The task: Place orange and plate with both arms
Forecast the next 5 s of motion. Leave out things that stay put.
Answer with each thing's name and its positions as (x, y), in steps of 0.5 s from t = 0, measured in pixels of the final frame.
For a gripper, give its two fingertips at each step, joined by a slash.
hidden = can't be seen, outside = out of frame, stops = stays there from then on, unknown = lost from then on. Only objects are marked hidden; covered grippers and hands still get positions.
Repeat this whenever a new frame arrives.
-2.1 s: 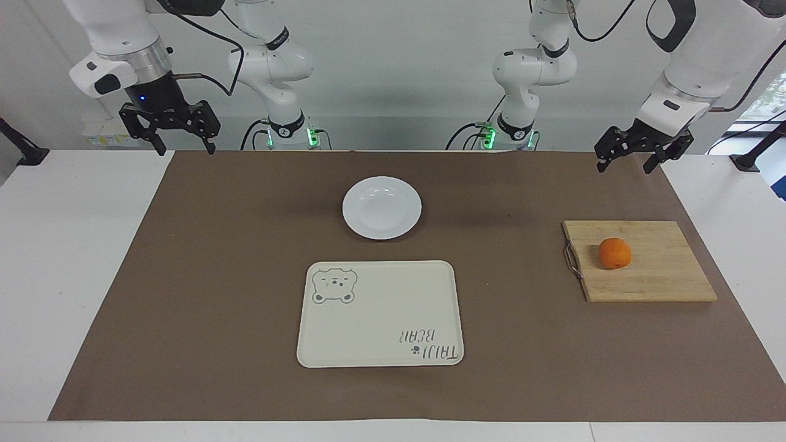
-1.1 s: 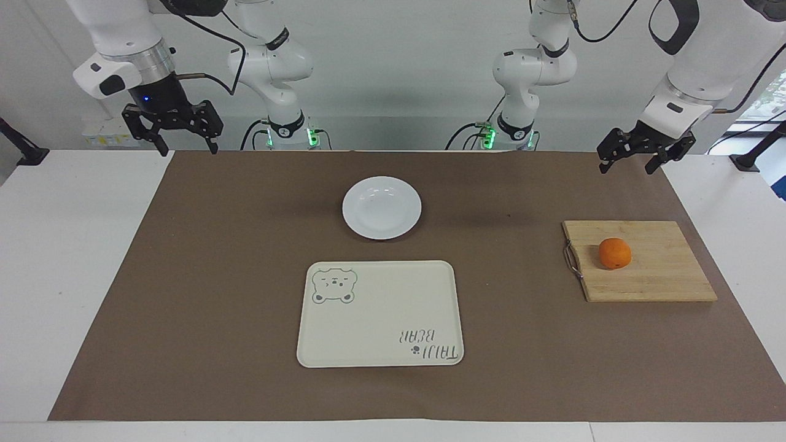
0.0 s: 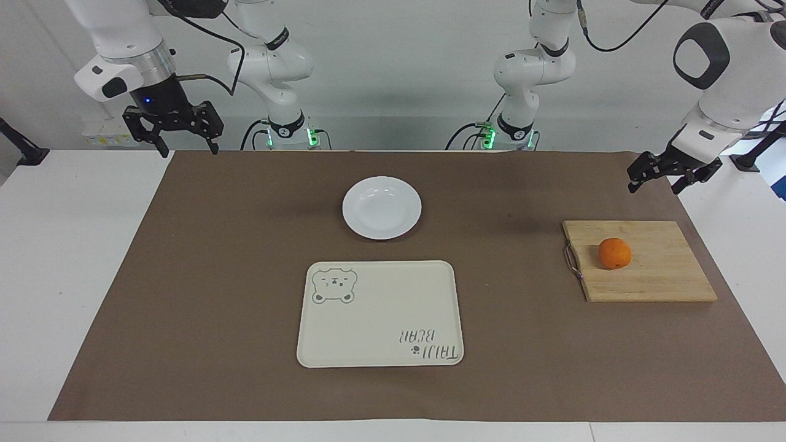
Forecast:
orange: (615, 253) (615, 253) (615, 253) (615, 253) (615, 253) (623, 249) (631, 232) (629, 206) (602, 193) (496, 181) (443, 187)
robot's left gripper: (634, 190)/(674, 191) (618, 214)/(656, 215) (606, 237)/(642, 239) (603, 251)/(637, 253) (597, 256)/(623, 258) (612, 246)/(639, 247) (620, 211)/(650, 212) (605, 198)/(636, 200) (539, 197)/(570, 197) (472, 185)/(501, 183) (408, 198)/(434, 195)

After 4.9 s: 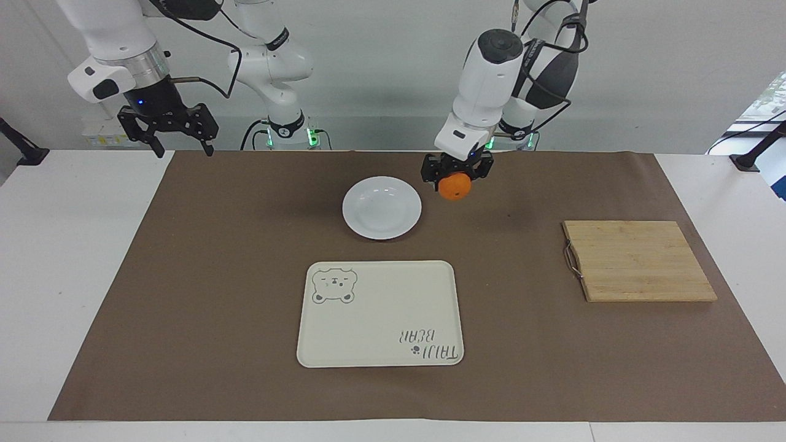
orange: (454, 185) (400, 192) (390, 200) (386, 205) stops
robot's left gripper: (420, 195)/(447, 192) (381, 198)/(404, 196) (372, 207)/(395, 205) (368, 209)/(398, 206) (410, 209)/(442, 203) (478, 214)/(513, 211) (548, 210)/(585, 212) (596, 199)/(637, 201) (605, 189)/(646, 187) stops
robot's right gripper: (163, 154)/(209, 153) (163, 154)/(209, 153) (168, 156)/(213, 154) (169, 156)/(214, 154) (195, 167)/(235, 163) (249, 195)/(280, 183) (306, 215)/(331, 201) (323, 217)/(342, 202) (337, 214)/(354, 200) (342, 211)/(358, 198) (350, 210)/(362, 201)

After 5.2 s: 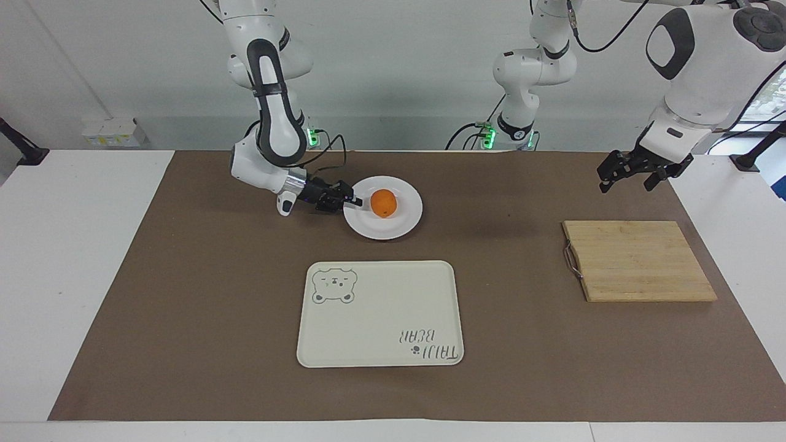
orange: (384, 204) (393, 206) (410, 219) (407, 244) (408, 284) (405, 290) (403, 297) stops
white plate: (383, 207) (387, 209) (393, 225) (389, 248) (388, 286) (386, 293) (384, 300) stops
robot's left gripper: (605, 189)/(647, 186) (605, 189)/(647, 186) (603, 189)/(645, 186) (601, 187)/(643, 185) (604, 175)/(647, 173) (608, 170)/(651, 168) stops
robot's right gripper: (354, 209)/(361, 204) (359, 211)/(360, 211) (363, 224)/(363, 223) (354, 250)/(355, 249) (352, 284)/(352, 284) (349, 293)/(350, 293) (350, 292)/(351, 292) (343, 294)/(352, 291) (319, 297)/(343, 289) (273, 290)/(307, 281) (217, 251)/(254, 246)

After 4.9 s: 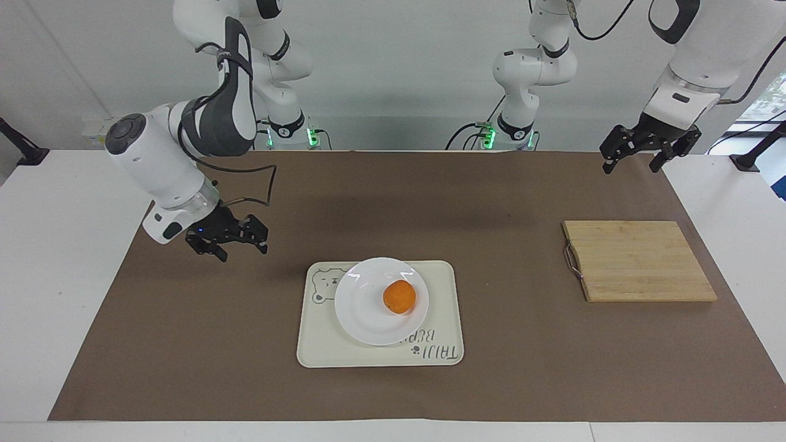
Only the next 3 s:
robot's right gripper: (228, 259)/(265, 251) (194, 225)/(232, 223) (188, 167)/(228, 171) (172, 163)/(213, 164) (159, 154)/(203, 154) (169, 153)/(214, 151) (173, 155)/(218, 153)

